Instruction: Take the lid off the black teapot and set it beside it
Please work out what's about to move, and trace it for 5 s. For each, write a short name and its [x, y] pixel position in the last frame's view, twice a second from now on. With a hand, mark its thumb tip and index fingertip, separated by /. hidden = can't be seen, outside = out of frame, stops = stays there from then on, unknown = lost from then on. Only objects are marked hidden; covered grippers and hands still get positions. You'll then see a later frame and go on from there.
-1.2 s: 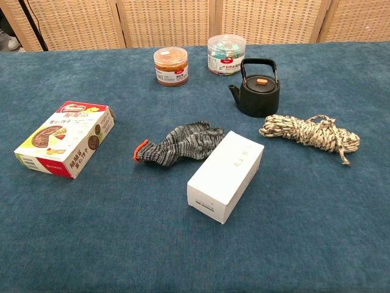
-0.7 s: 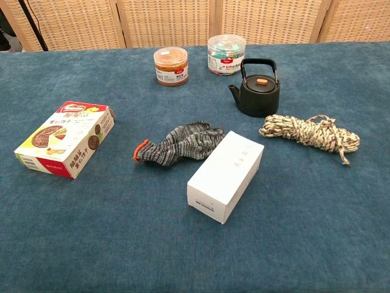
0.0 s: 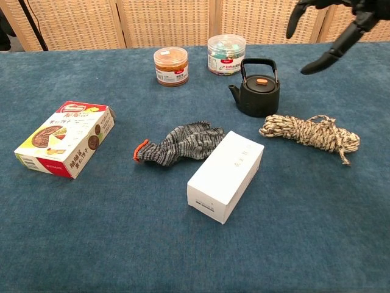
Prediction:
black teapot lid with orange knob: [261, 84] [261, 84] [261, 84] [261, 84] [261, 84] [261, 84] [260, 84] [259, 79] [273, 74] [310, 81] [310, 109]
robot hand: [303, 71]/[288, 37] [259, 71]/[254, 46] [254, 79]/[253, 62] [259, 83]/[259, 72] [263, 84]/[263, 75] [263, 83]/[263, 76] [261, 84]/[261, 77] [259, 79]/[259, 72] [273, 75]/[273, 67] [313, 82]/[311, 72] [318, 101]/[306, 78]

